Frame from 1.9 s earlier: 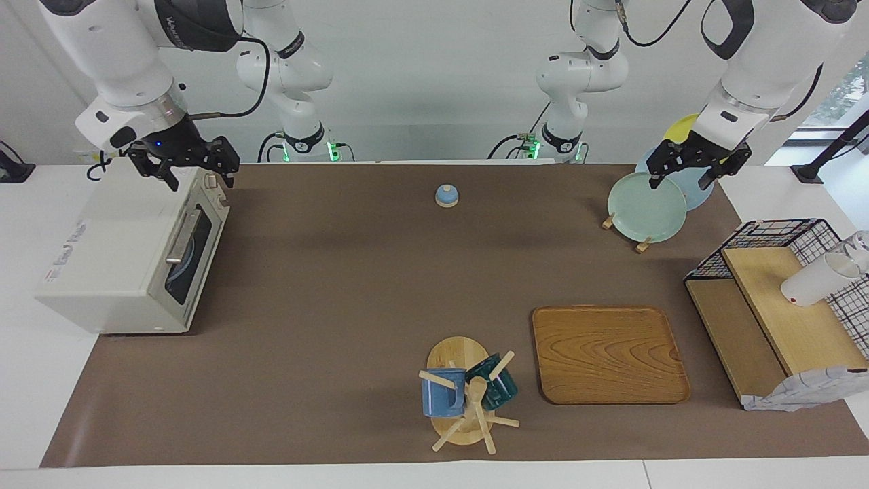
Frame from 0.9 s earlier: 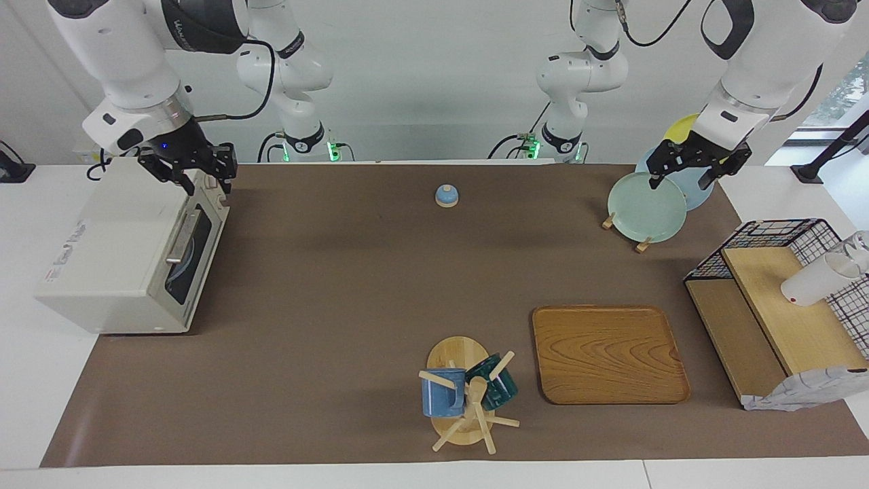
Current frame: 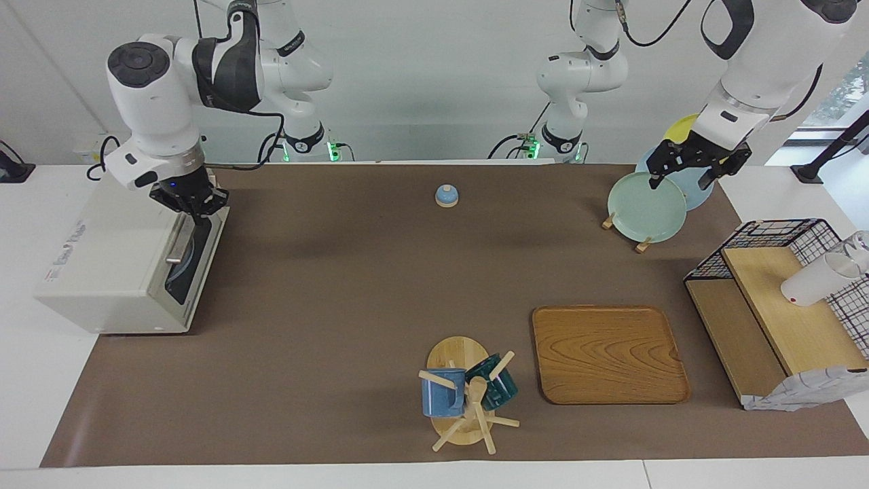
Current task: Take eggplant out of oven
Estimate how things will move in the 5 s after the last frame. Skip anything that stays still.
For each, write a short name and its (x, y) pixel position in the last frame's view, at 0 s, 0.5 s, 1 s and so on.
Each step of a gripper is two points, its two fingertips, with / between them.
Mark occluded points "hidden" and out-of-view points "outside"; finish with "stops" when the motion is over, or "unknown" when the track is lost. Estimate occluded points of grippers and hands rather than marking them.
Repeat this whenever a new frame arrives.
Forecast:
oven door with glass window: (191, 257) (191, 257) (196, 259) (204, 259) (224, 266) (236, 273) stops
dark purple eggplant: hidden hidden (175, 255) (177, 255) (196, 258) (208, 259) stops
robot's right gripper: (191, 224)/(191, 224) (186, 230)/(187, 230) (201, 234)/(202, 234) (242, 247)/(242, 247) (271, 269)/(271, 269) (285, 274)/(285, 274) (284, 262)/(291, 262) (231, 248)/(246, 250) (231, 253)/(244, 254) (225, 255)/(237, 255) (232, 256)/(233, 256)

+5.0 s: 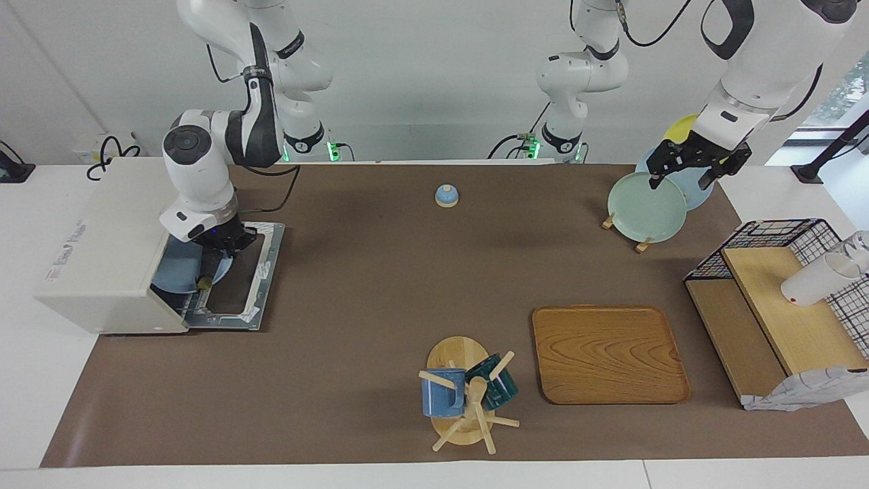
light blue plate: (193, 258) (266, 248) (374, 226) (447, 244) (452, 255) stops
dark purple eggplant: (212, 259) (277, 252) (382, 230) (456, 245) (458, 257) stops
robot's left gripper: (657, 185)/(702, 185) (657, 185)/(702, 185) (657, 185)/(702, 185) (657, 185)/(702, 185) (657, 185)/(702, 185) (657, 185)/(702, 185) (655, 185)/(700, 185) (599, 185)/(646, 191) (514, 202)/(553, 216) (462, 229)/(494, 246) (449, 240)/(479, 258)
robot's right gripper: (232, 256)/(233, 255) (300, 239)/(301, 238) (408, 217)/(409, 217) (483, 238)/(483, 238) (484, 246)/(488, 246) (442, 244)/(454, 244) (330, 264)/(331, 264) (296, 273)/(297, 273) (280, 275)/(281, 275) (275, 277)/(275, 277) (248, 256)/(248, 255)

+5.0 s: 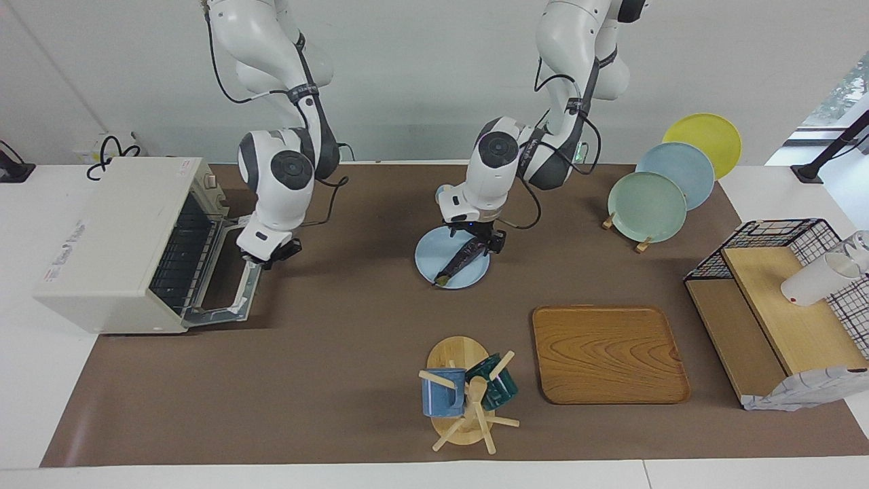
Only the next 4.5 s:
oven door with glass window: (230, 269) (194, 258) stops
dark purple eggplant: (462, 261) (462, 261) (460, 261) (463, 263) (509, 270) (593, 309) (615, 350) stops
robot's left gripper: (449, 241)/(479, 258) (450, 245)/(478, 261) (454, 250)/(472, 260) (456, 251)/(468, 257) (497, 253)/(511, 258) (579, 287)/(594, 288) (601, 334)/(615, 334) (602, 336)/(629, 336) (634, 303)/(675, 303) (664, 214)/(708, 215)
robot's right gripper: (243, 253)/(243, 253) (189, 236)/(189, 236) (182, 195)/(184, 194) (186, 192)/(226, 187) (185, 187)/(236, 182) (181, 186)/(231, 184) (169, 186)/(220, 185) stops

